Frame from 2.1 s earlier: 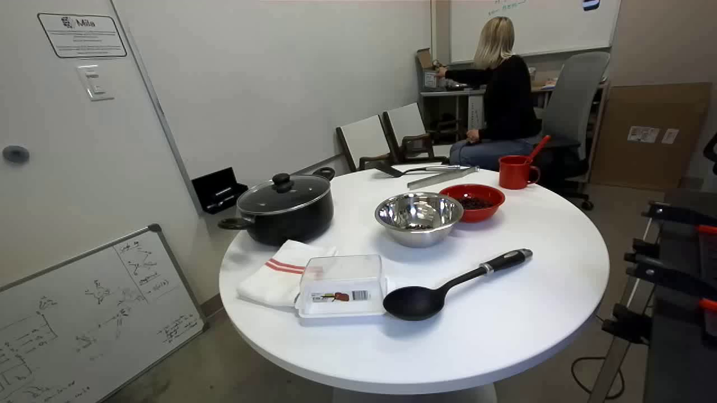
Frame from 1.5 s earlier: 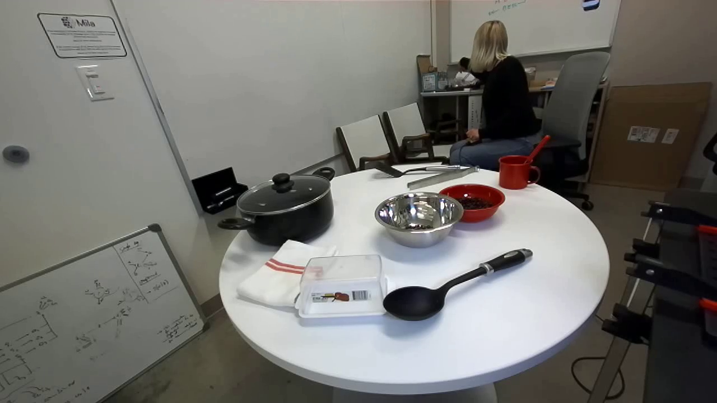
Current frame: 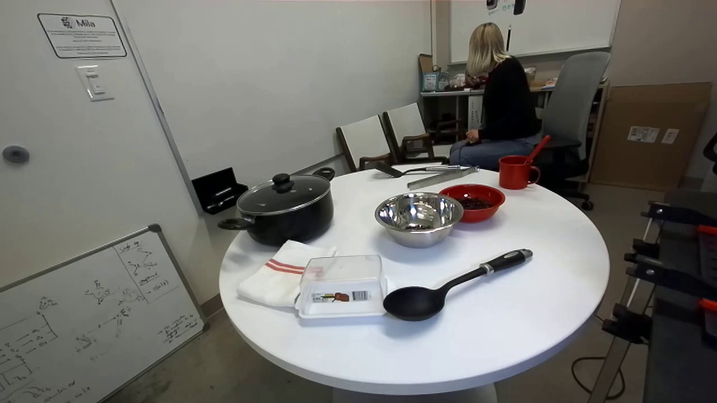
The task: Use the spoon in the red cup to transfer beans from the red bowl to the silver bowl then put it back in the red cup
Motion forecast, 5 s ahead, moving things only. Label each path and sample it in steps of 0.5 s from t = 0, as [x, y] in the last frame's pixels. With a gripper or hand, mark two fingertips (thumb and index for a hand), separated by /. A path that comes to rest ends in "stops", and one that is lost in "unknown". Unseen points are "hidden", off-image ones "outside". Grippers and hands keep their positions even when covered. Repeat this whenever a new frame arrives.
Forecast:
hand on the left: [468, 82]/[463, 79] [470, 82]/[464, 80] [474, 83]/[468, 82] [476, 82]/[470, 80] [473, 83]/[466, 83] [469, 78]/[463, 80] [464, 73]/[460, 77] [457, 89]/[452, 92] [448, 107]/[444, 111] [441, 123]/[437, 126] [442, 126]/[437, 129]
hand on the right: [467, 134]/[466, 141] [467, 134]/[466, 141] [466, 133]/[465, 140] [469, 134]/[469, 142] [470, 134]/[469, 142] [472, 134]/[470, 142] [474, 134]/[472, 141] [480, 135]/[478, 142] [487, 136]/[485, 143] stops
gripper: [519, 15]/[494, 11] [516, 15]/[485, 6] [517, 16]/[486, 8] [540, 50]/[507, 45] [543, 54]/[514, 50] [522, 53]/[501, 57] [513, 45]/[500, 52] [514, 38]/[504, 47] [515, 35]/[507, 47] [500, 40]/[504, 57] [487, 56]/[502, 75]

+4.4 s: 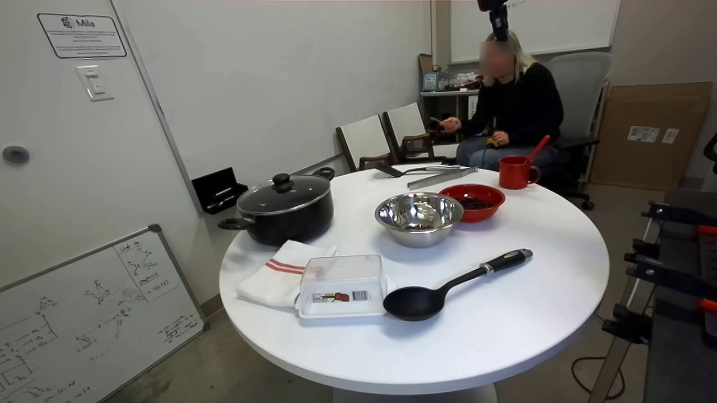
hand on the left: [441, 122]/[437, 125] [442, 125]/[437, 128] [442, 128]/[438, 131] [443, 131]/[438, 134] [443, 131]/[439, 135] [444, 132]/[440, 135] [447, 133]/[443, 137] [450, 134]/[446, 140] outside outside outside
hand on the right: [493, 137]/[491, 143] [493, 137]/[490, 143] [492, 137]/[490, 143] [492, 137]/[490, 143] [492, 137]/[490, 143] [492, 137]/[490, 143] [492, 137]/[490, 143] [488, 136]/[486, 143] [481, 136]/[478, 142] [473, 135]/[472, 142] outside
gripper: [505, 37]/[506, 54] [487, 54]/[500, 72] [489, 59]/[506, 78] [484, 61]/[503, 79] [470, 79]/[497, 92] [473, 91]/[502, 102] [484, 86]/[512, 99] [486, 78]/[515, 92] [489, 75]/[517, 88] [489, 80]/[517, 93] [501, 112]/[531, 124]

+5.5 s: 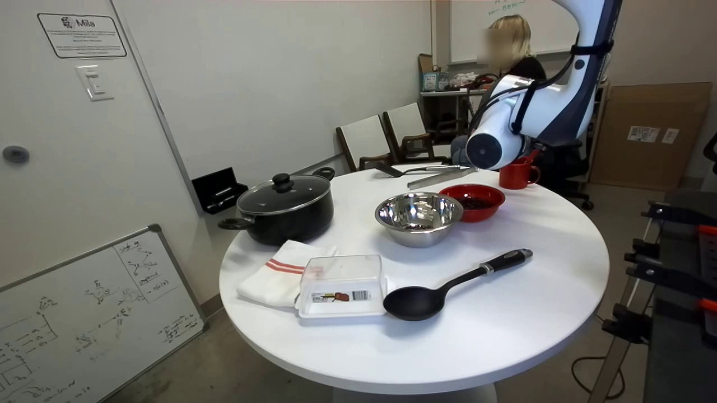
red-handled spoon: [530, 159] [530, 159] [530, 159] hidden hidden hidden hidden hidden hidden [530, 152] [529, 143]
hand on the left: outside outside outside outside outside [570, 156]/[576, 161] [589, 159]/[596, 166] [607, 162]/[616, 170] [617, 165]/[626, 172] [628, 168]/[636, 177] [633, 169]/[641, 178]
hand on the right: outside outside [556, 75]/[549, 78] [580, 77]/[572, 82] [605, 80]/[596, 85] [628, 83]/[618, 90] [645, 109]/[634, 116] [662, 134]/[649, 141] [660, 163]/[649, 170] [653, 168]/[643, 176] [655, 168]/[645, 175]
gripper: [510, 131]/[541, 141] [514, 138]/[545, 148] [522, 135]/[553, 146] [523, 140]/[553, 150] [525, 141]/[549, 149] [534, 145]/[540, 147] [535, 144]/[537, 144] [534, 143]/[536, 144] [531, 141]/[533, 142] [533, 132]/[535, 133] [533, 122]/[535, 122]

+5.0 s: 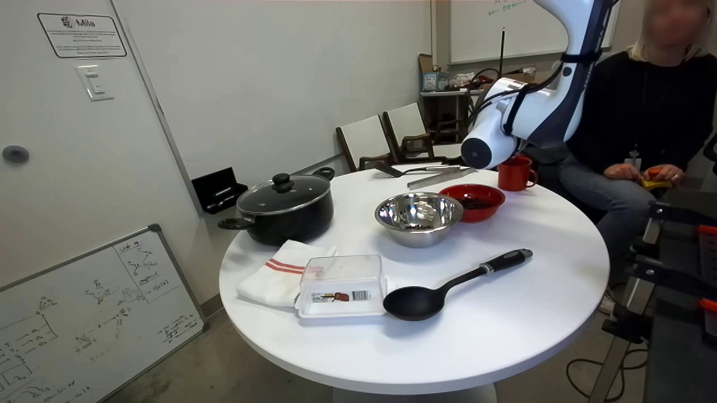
red-handled spoon: [529, 143] [526, 137] [524, 137] [521, 140] [514, 151] [509, 163] [501, 178] [500, 181] [499, 187] [496, 189] [498, 193]
gripper: [533, 122]/[535, 122] [533, 109]/[535, 110] [535, 99]/[537, 99] [530, 101]/[532, 102] [522, 119]/[524, 120] [514, 127]/[516, 128] [507, 144]/[509, 145] [505, 145]/[507, 146] [506, 154]/[508, 154] [497, 149]/[500, 150] [500, 148]/[503, 149]

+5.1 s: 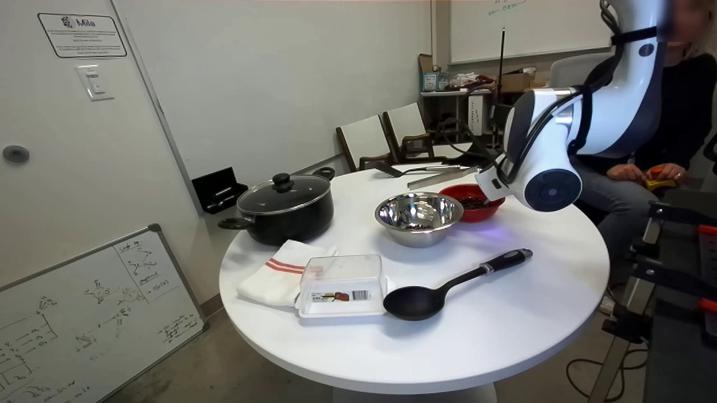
red-handled spoon: [499, 194] [499, 196] [494, 196] [490, 197] [487, 198] [486, 199] [484, 199] [487, 199] [492, 196] [492, 190] [492, 181]
gripper: [501, 149]/[503, 149] [503, 156]/[505, 156] [502, 162]/[504, 162] [501, 167]/[503, 168] [498, 169]/[500, 170] [496, 173]/[498, 173] [494, 175]/[496, 175] [495, 174]/[497, 174] [497, 163]/[499, 164] [496, 156]/[498, 157] [496, 149]/[498, 150]

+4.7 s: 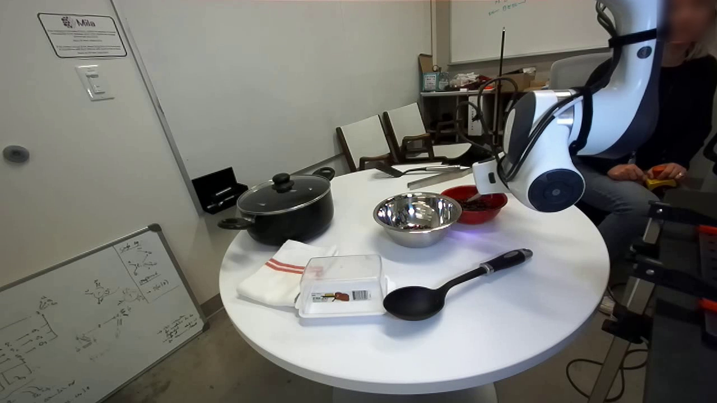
red-handled spoon: [490, 187] [494, 177] [498, 166] [502, 157] [503, 154] [504, 152] [506, 149] [506, 149] [503, 156] [500, 168] [505, 180]
hand on the left: [637, 169]/[645, 179] [638, 169]/[646, 179] [639, 169]/[647, 178] [640, 169]/[647, 178] [637, 169]/[644, 178] [634, 170]/[641, 179] [634, 170]/[641, 179] [641, 170]/[649, 178] [658, 163]/[671, 175] [675, 144]/[696, 159] [647, 130]/[653, 141]
hand on the right: [658, 167]/[648, 174] [658, 166]/[648, 173] [658, 166]/[648, 173] [659, 166]/[649, 172] [656, 167]/[646, 173] [654, 167]/[643, 174] [660, 162]/[650, 168] [670, 154]/[660, 161] [676, 142]/[667, 147] [687, 115]/[678, 121] [680, 127]/[672, 133]
gripper: [495, 152]/[497, 153] [498, 145]/[500, 146] [505, 133]/[507, 135] [509, 124]/[511, 125] [510, 120]/[512, 122] [508, 118]/[510, 120] [509, 116]/[510, 117] [509, 117]/[511, 118] [504, 126]/[506, 127] [502, 135]/[505, 136] [505, 146]/[507, 147]

